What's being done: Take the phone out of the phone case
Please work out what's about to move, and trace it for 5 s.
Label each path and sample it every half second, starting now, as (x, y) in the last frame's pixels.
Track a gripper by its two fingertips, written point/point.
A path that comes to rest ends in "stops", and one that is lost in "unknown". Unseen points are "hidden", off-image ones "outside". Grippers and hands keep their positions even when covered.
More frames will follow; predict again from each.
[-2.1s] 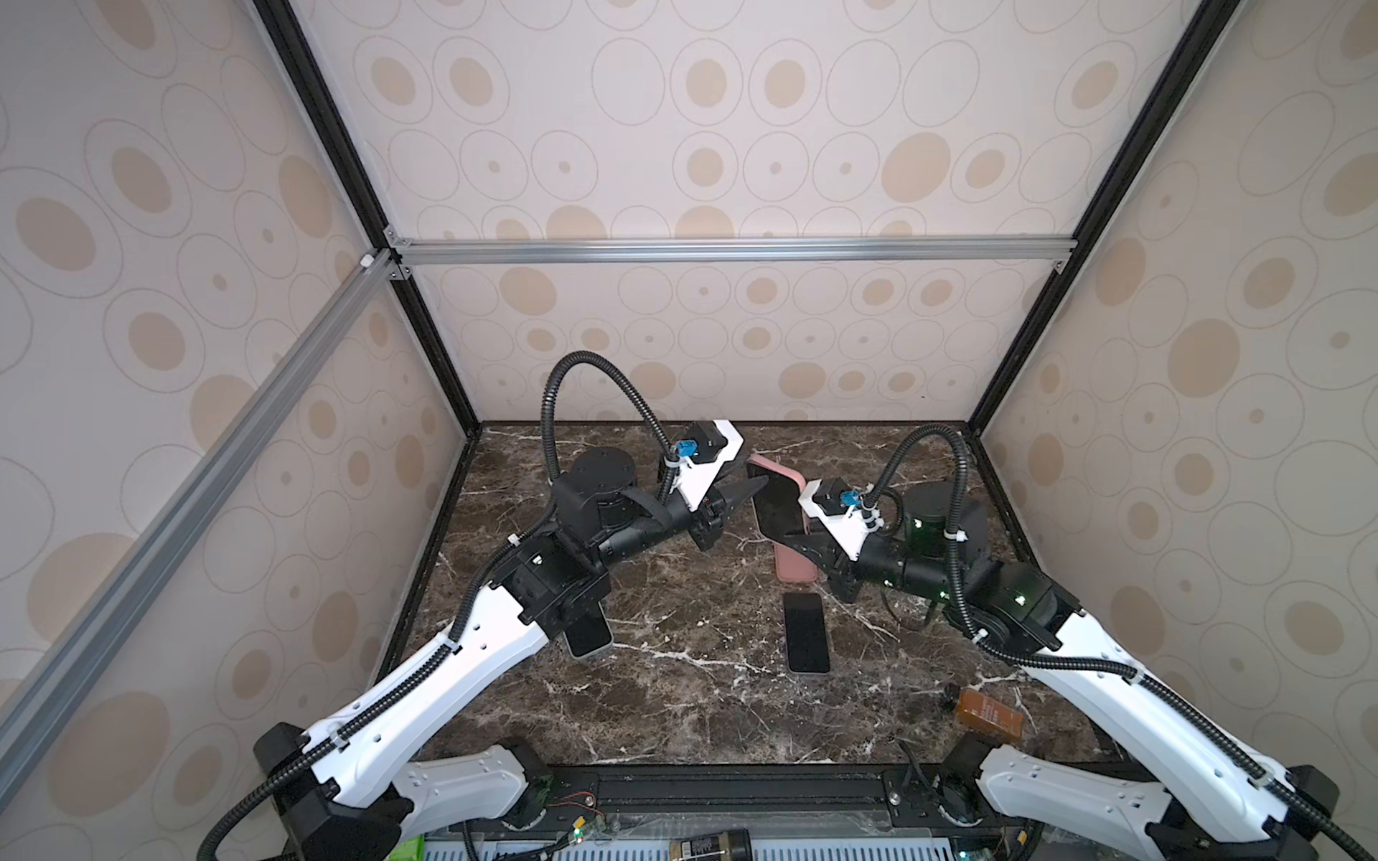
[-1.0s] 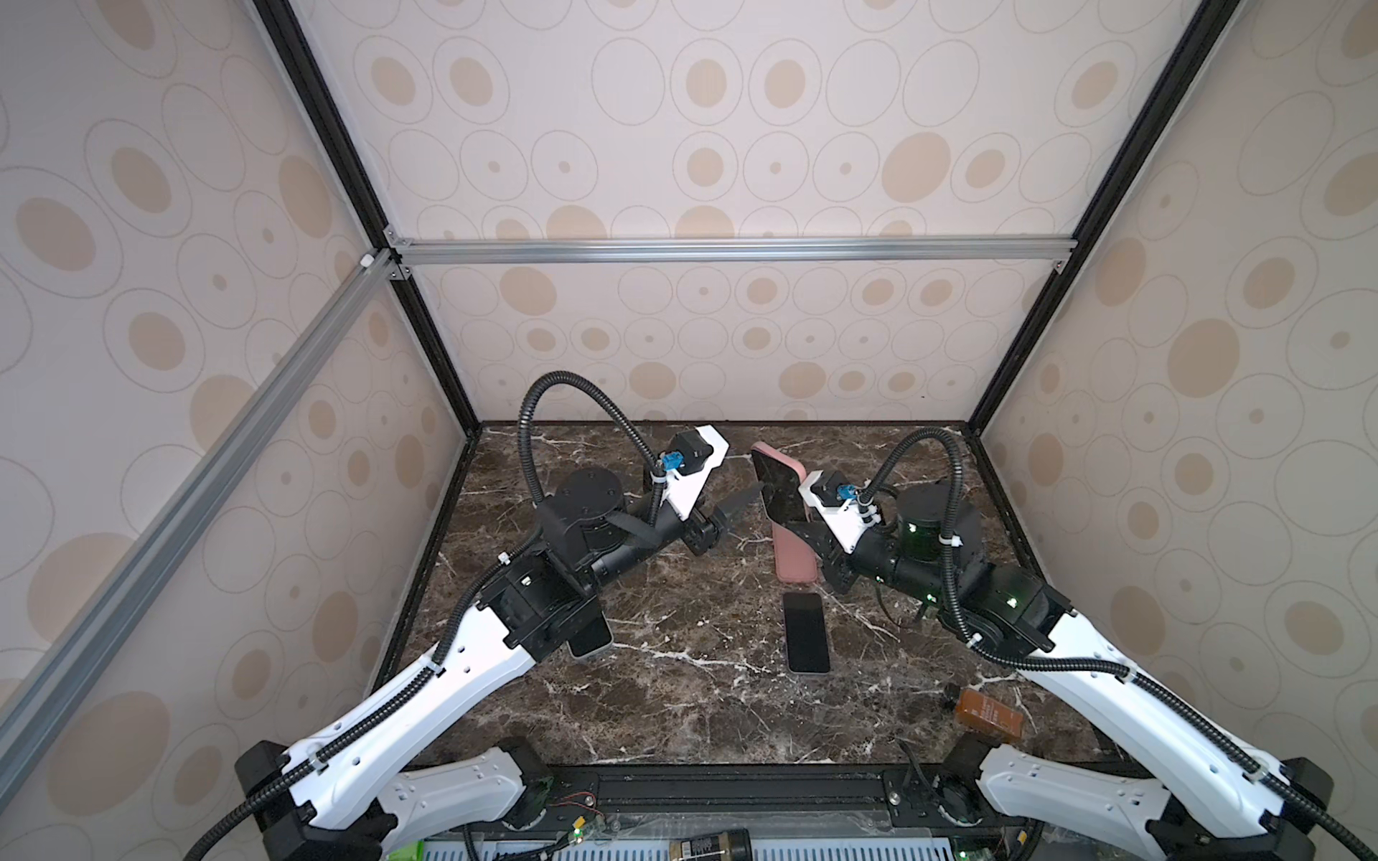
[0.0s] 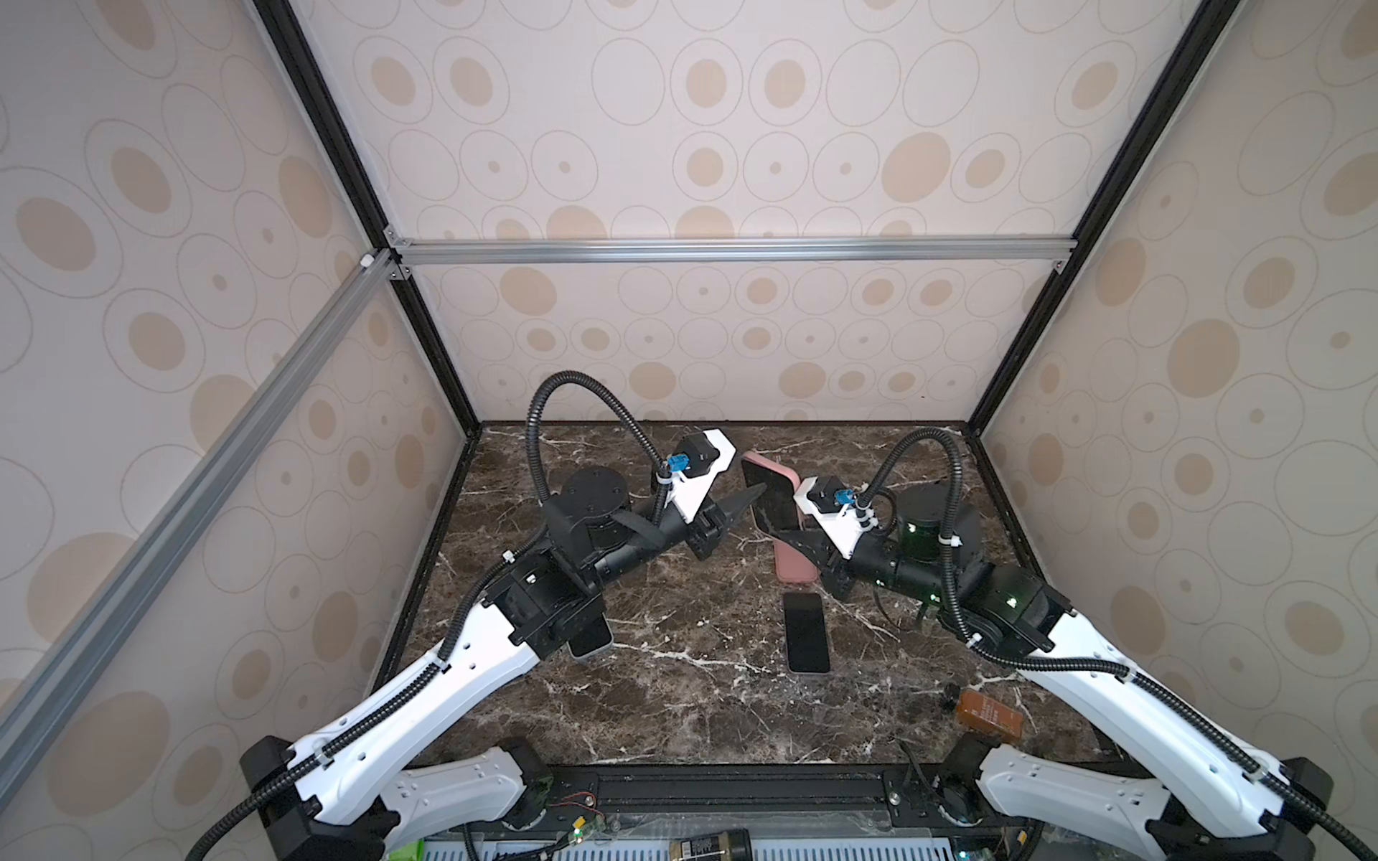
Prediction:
black phone with purple edge: (773, 502) (772, 505) (772, 510) (778, 522) (778, 538) (775, 541) (769, 527) (768, 527) (766, 536) (754, 542) (741, 549)
pink phone case: (775, 497) (774, 498) (775, 501) (780, 513) (780, 528) (777, 531) (771, 518) (770, 518) (769, 528) (759, 533) (749, 539)
left gripper: (767, 486)/(756, 478) (769, 486)/(757, 478) (773, 490)/(759, 480) (777, 504)/(761, 484) (774, 531)/(759, 497) (771, 545)/(758, 506) (772, 536)/(758, 507) (773, 528)/(758, 507) (773, 530)/(759, 512) (768, 538)/(758, 522) (763, 549)/(755, 532)
right gripper: (771, 530)/(784, 521) (771, 534)/(784, 526) (772, 540)/(785, 531) (777, 553)/(790, 543) (777, 569)/(790, 557) (775, 572)/(788, 560) (768, 561)/(784, 549) (766, 559)/(783, 548) (778, 560)/(795, 541) (787, 538)/(805, 513) (782, 510)/(799, 485)

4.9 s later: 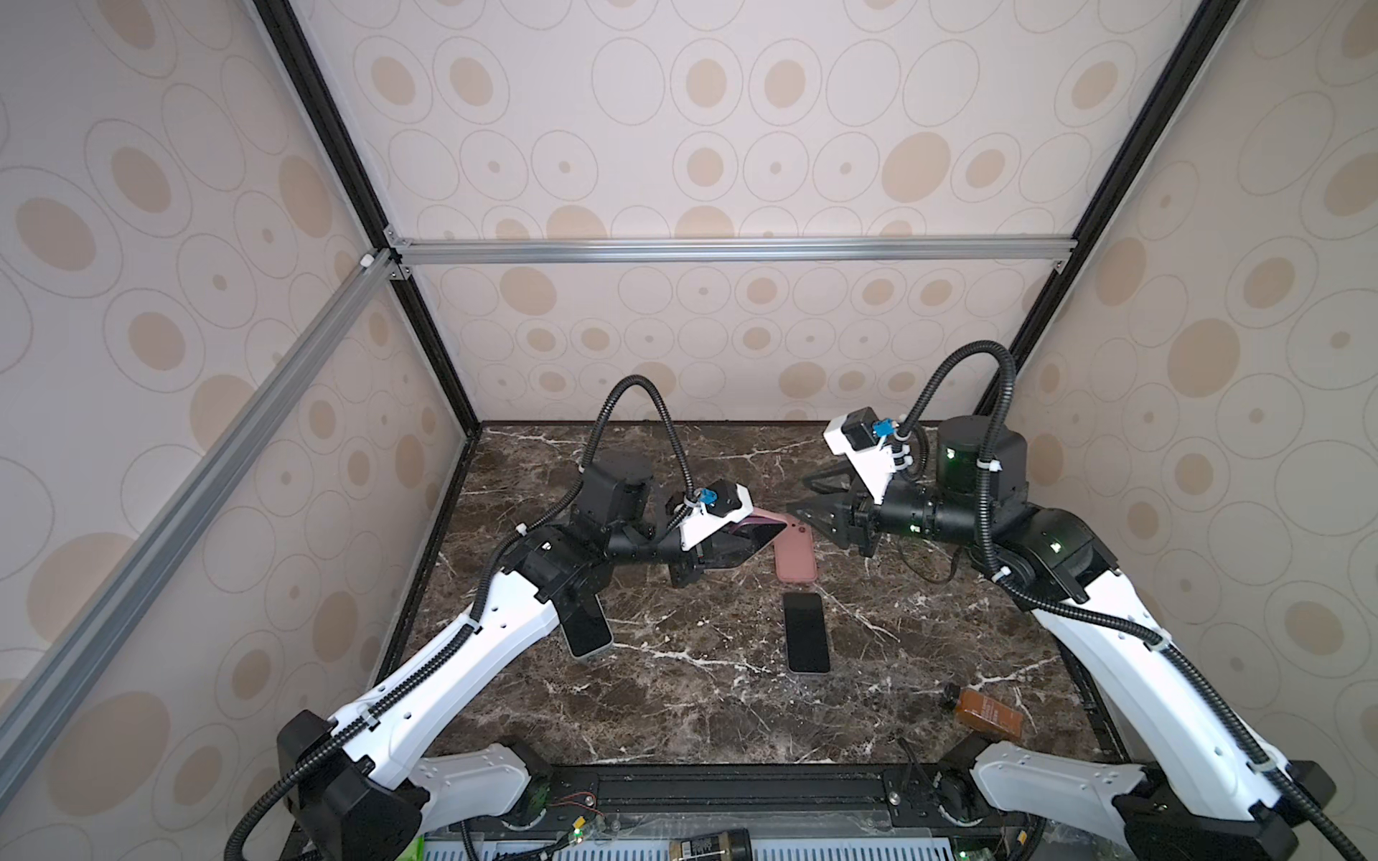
black phone with purple edge: (738, 545) (746, 565) (749, 572) (747, 573) (744, 573) (743, 567) (731, 563) (729, 577) (736, 607) (745, 626) (752, 631)
pink phone case: (747, 536) (754, 556) (757, 561) (758, 561) (758, 560) (768, 547) (793, 547) (812, 564) (816, 578) (813, 590) (809, 599)
left gripper: (760, 545)/(754, 530) (766, 568)/(759, 551) (768, 574)/(762, 557) (766, 576)/(760, 558) (762, 576)/(757, 559) (755, 577)/(752, 560) (741, 564)/(735, 554) (736, 567)/(727, 563) (740, 593)/(730, 588) (749, 611)/(740, 604) (755, 613)/(746, 603)
right gripper: (786, 506)/(805, 482) (773, 536)/(778, 507) (766, 546)/(768, 523) (763, 548)/(764, 530) (761, 549)/(761, 536) (778, 531)/(781, 523) (810, 527)/(815, 523) (832, 545)/(837, 540) (838, 560)/(842, 554) (835, 569)/(841, 566) (831, 576)/(837, 574)

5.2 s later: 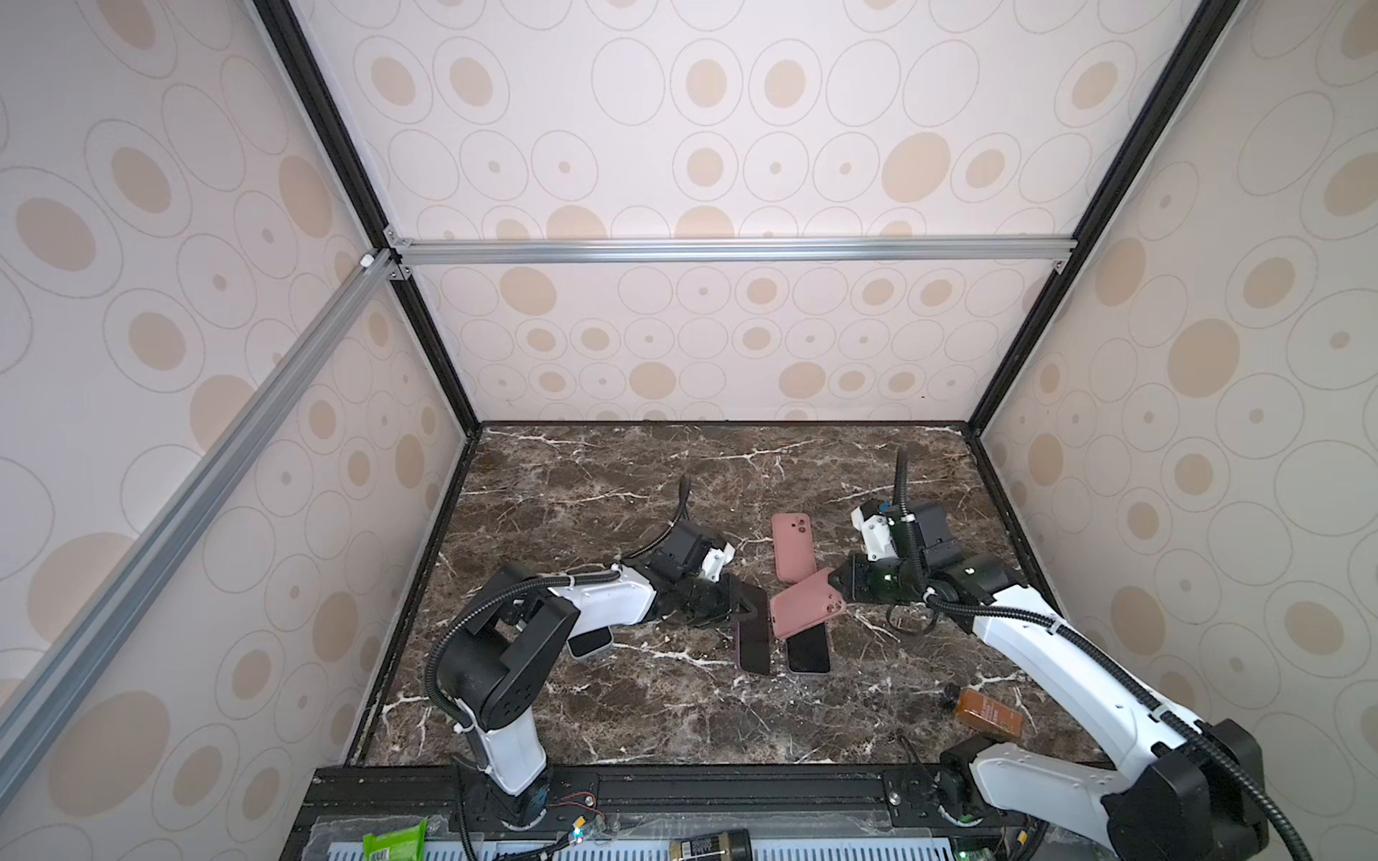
pink phone case: (807, 603) (805, 607) (805, 607) (805, 607) (807, 601) (788, 570) (777, 588) (779, 592) (782, 592) (776, 560) (754, 535)
left gripper: (756, 611)/(747, 601) (754, 605)/(743, 590) (742, 607)/(734, 588) (731, 609)/(725, 585) (721, 605)/(715, 577) (728, 557)/(719, 530) (764, 581)/(758, 564) (758, 596)/(764, 573) (758, 595)/(764, 573) (756, 568)/(759, 551) (746, 542)/(746, 527)
right gripper: (829, 579)/(835, 577) (827, 583)/(833, 581) (826, 583)/(833, 581) (825, 583)/(832, 581) (827, 577)/(833, 575) (812, 542)/(818, 538) (797, 553)/(803, 549) (797, 555)/(803, 549) (798, 554)/(804, 547) (819, 537)/(816, 519) (808, 535)/(808, 515)

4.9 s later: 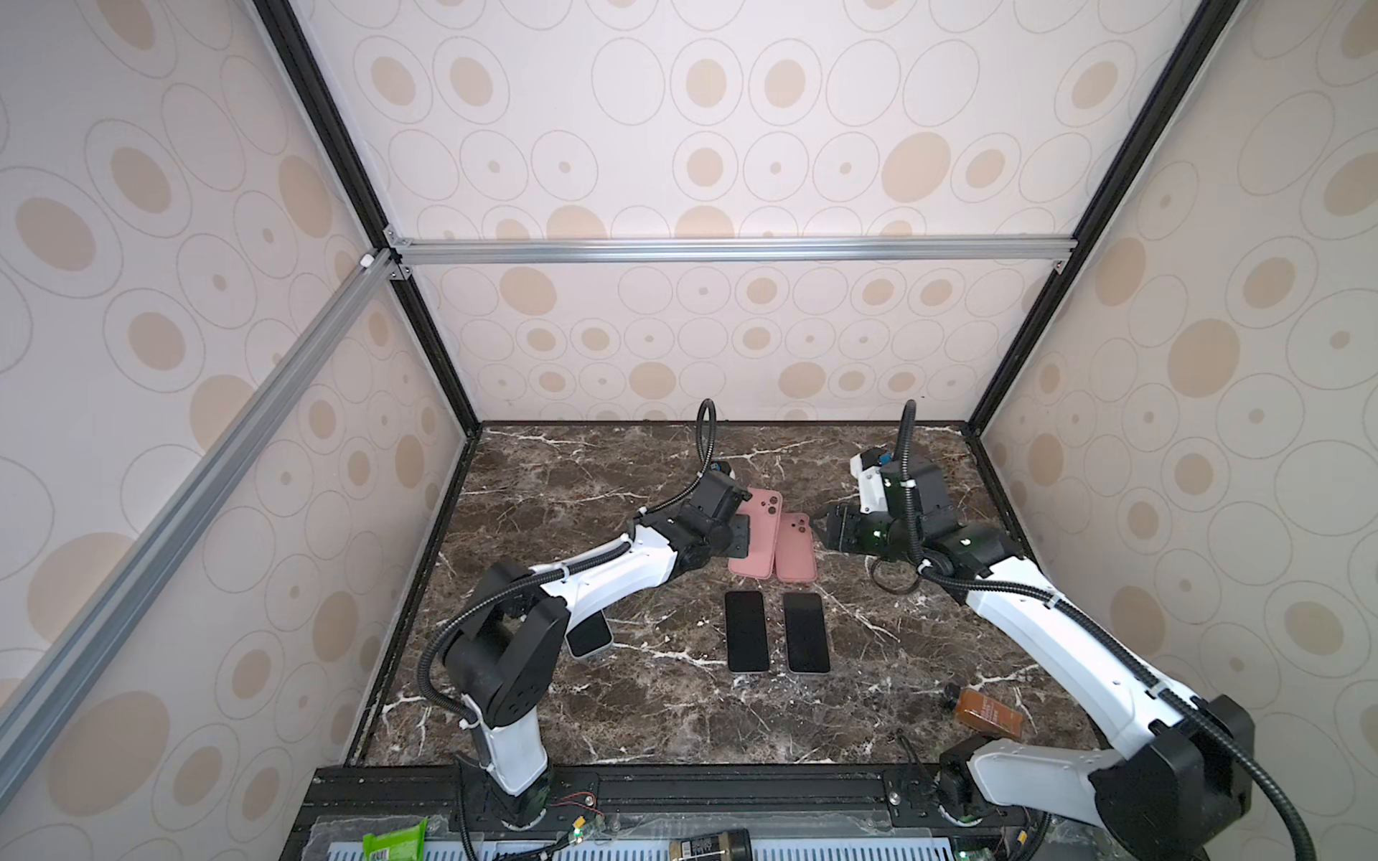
left gripper: (747, 542)/(747, 527) (743, 540)/(743, 527) (744, 540)/(744, 527) (744, 539)/(744, 523) (725, 536)/(723, 514) (644, 542)/(633, 517) (558, 562)/(544, 538) (525, 568)/(512, 546) (525, 566)/(511, 545) (523, 573)/(507, 550) (521, 581)/(504, 557)
right gripper: (814, 532)/(814, 512) (784, 547)/(786, 527) (778, 545)/(782, 526) (776, 545)/(780, 526) (764, 557)/(766, 536) (689, 603)/(683, 576) (600, 634)/(589, 603) (570, 655)/(550, 610) stops

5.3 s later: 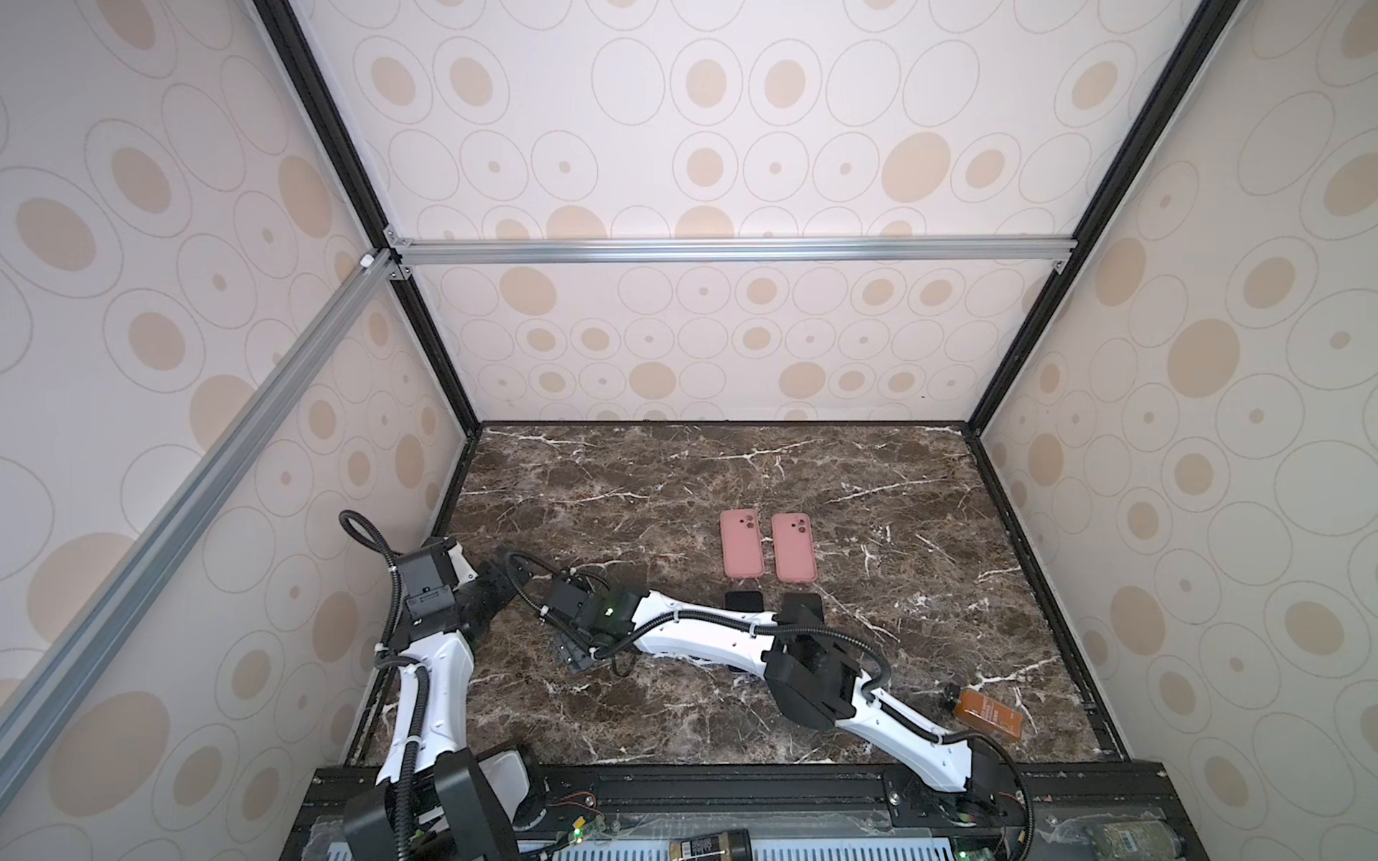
black phone in pale case: (583, 618) (635, 614) (664, 608) (661, 603) (659, 603) (656, 594) (647, 550) (674, 522) (732, 532) (752, 558) (757, 569)
left gripper: (519, 585)/(502, 562) (581, 584)/(566, 560) (626, 589)/(614, 565) (644, 601)/(636, 577) (655, 604)/(649, 586) (652, 594)/(648, 579) (648, 552)/(641, 540) (677, 521)/(668, 513) (736, 530)/(727, 522) (756, 556)/(745, 544) (761, 566)/(750, 553)
right gripper: (575, 663)/(555, 620) (631, 654)/(619, 616) (663, 644)/(656, 614) (659, 637)/(655, 616) (662, 637)/(658, 614) (667, 631)/(661, 603) (676, 600)/(663, 573) (732, 569)/(725, 543) (776, 525)/(798, 490) (779, 543)/(788, 508) (779, 548)/(785, 523)

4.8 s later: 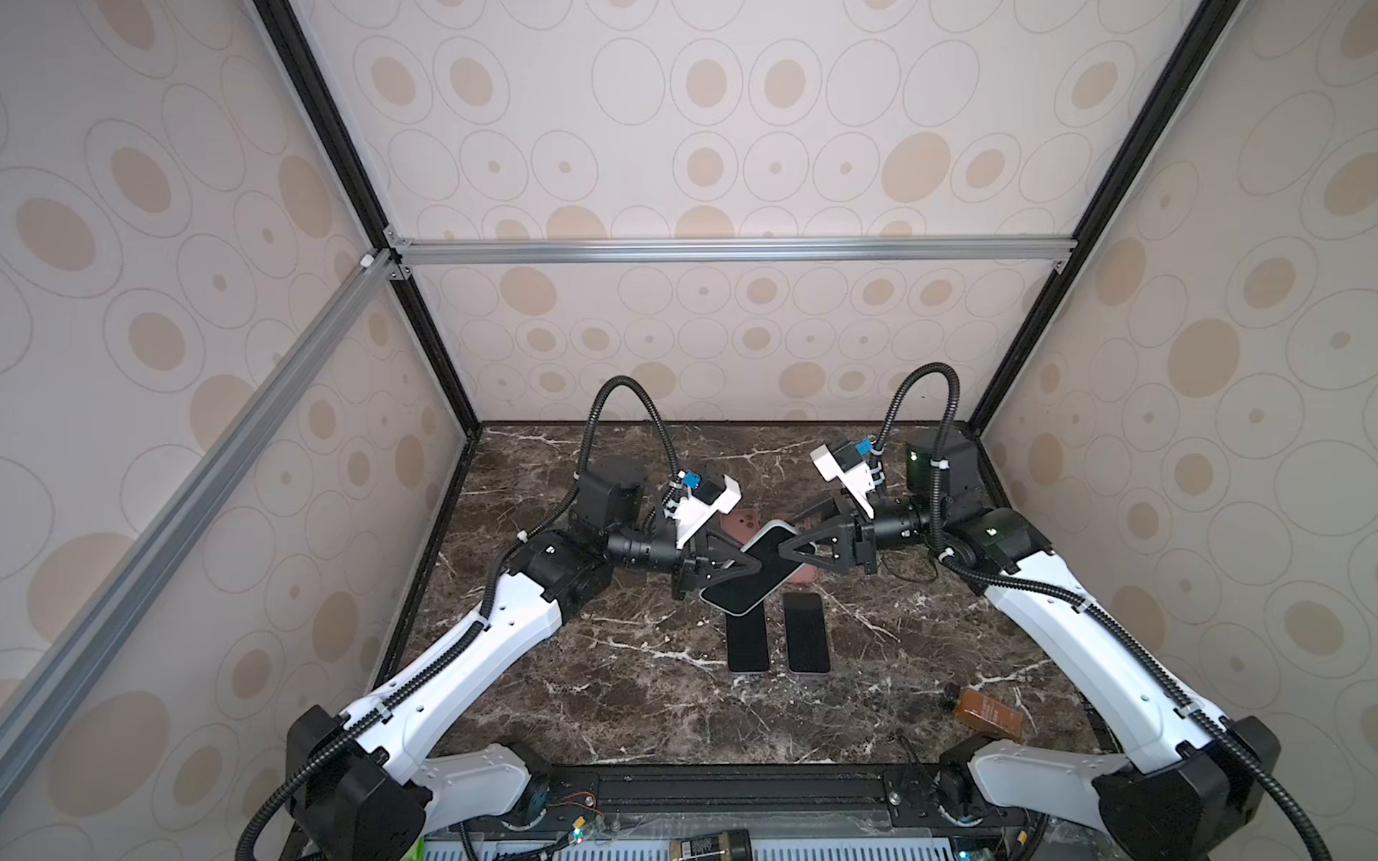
black phone in pale case: (756, 568) (758, 570) (774, 552) (785, 540) (786, 543) (786, 549) (788, 551) (784, 540) (782, 535) stops
right gripper: (779, 551)/(784, 521) (779, 542)/(786, 527) (800, 525)/(807, 513) (816, 514)/(825, 501) (814, 518)/(820, 502) (816, 523)/(814, 499) (799, 512)/(799, 495) (795, 504)/(799, 493) (793, 499)/(797, 484) (795, 499)/(797, 478) (797, 499)/(797, 471)

